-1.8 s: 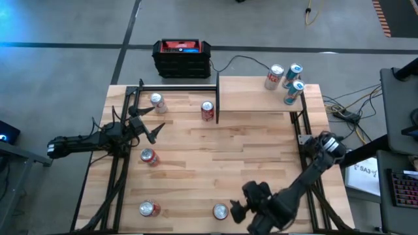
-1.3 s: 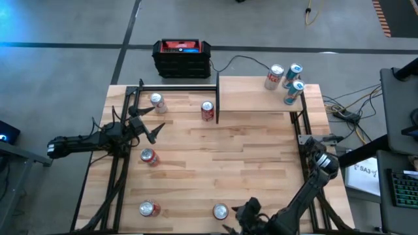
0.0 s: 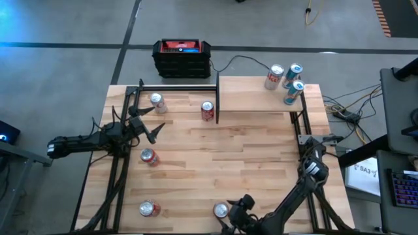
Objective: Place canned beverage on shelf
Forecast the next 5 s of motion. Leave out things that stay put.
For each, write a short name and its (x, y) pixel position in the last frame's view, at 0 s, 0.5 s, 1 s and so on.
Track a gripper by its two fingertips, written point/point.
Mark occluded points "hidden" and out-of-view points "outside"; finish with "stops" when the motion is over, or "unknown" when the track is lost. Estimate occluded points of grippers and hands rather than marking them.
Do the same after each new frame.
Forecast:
red beverage can: (221, 210) (222, 203) (222, 197) (228, 171) (237, 137) (241, 118) (244, 99) (247, 87) stops
robot's right gripper: (217, 217)/(227, 202) (214, 209)/(225, 195) (213, 201)/(221, 191) (222, 178)/(232, 169) (230, 129)/(241, 123) (233, 103)/(244, 96) (237, 89)/(247, 83) (241, 80)/(251, 75) (241, 79)/(252, 75) (240, 81)/(252, 77) (240, 86)/(254, 82)

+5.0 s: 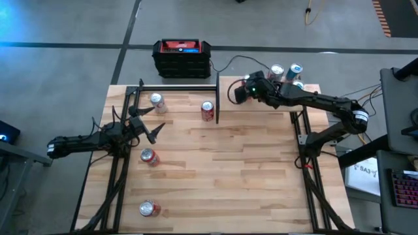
red beverage can: (248, 86) (248, 86) (248, 86) (248, 86) (249, 86) (250, 86) (251, 85) (252, 83) (253, 80) stops
robot's right gripper: (240, 86)/(254, 82) (238, 94)/(254, 92) (238, 97)/(252, 100) (238, 94)/(253, 97) (241, 91)/(255, 94) (242, 89)/(255, 92) (243, 89)/(255, 90) (245, 86)/(257, 89) (247, 84)/(258, 87) (247, 81)/(258, 84) (247, 80)/(258, 83)

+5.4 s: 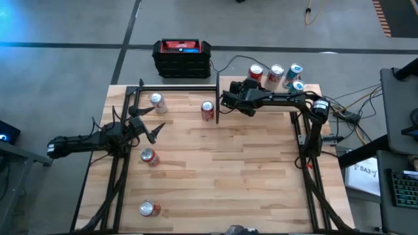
robot's right gripper: (247, 80)/(258, 83) (246, 80)/(258, 83) (244, 83)/(257, 86) (245, 84)/(259, 88) (246, 97)/(259, 100) (250, 106)/(263, 109) (250, 108)/(264, 111) (252, 89)/(264, 91) (246, 86)/(259, 90) (247, 83)/(261, 86) (252, 76)/(267, 79)

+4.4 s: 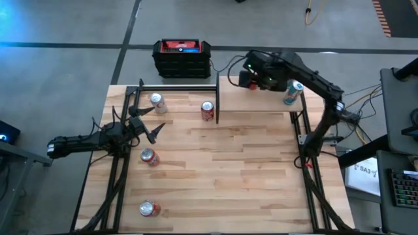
robot's right gripper: (248, 85)/(263, 87) (251, 78)/(265, 80) (250, 70)/(264, 73) (252, 68)/(265, 72) (248, 69)/(262, 73) (248, 68)/(262, 72) (246, 70)/(260, 74) (247, 71)/(260, 75) (246, 73)/(259, 74) (245, 76)/(258, 74) (245, 78)/(255, 74)

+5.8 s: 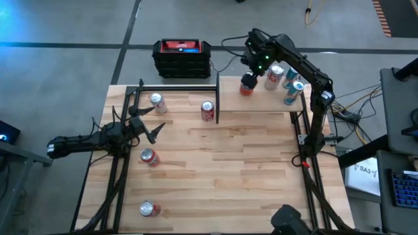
robot's right gripper: (245, 84)/(250, 75) (245, 87)/(247, 77) (248, 90)/(248, 79) (249, 91)/(248, 80) (250, 90)/(251, 77) (253, 87)/(260, 75) (247, 91)/(260, 87) (243, 92)/(258, 93) (243, 93)/(260, 92) (249, 105)/(267, 103) (241, 104)/(258, 102)

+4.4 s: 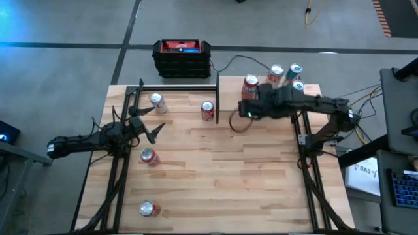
robot's right gripper: (247, 105)/(265, 103) (242, 105)/(259, 103) (241, 104)/(258, 104) (240, 103)/(257, 104) (241, 100)/(257, 101) (243, 96)/(259, 97) (242, 91)/(259, 93) (243, 86)/(259, 88) (243, 83)/(259, 86) (242, 82)/(258, 84) (243, 83)/(255, 84)

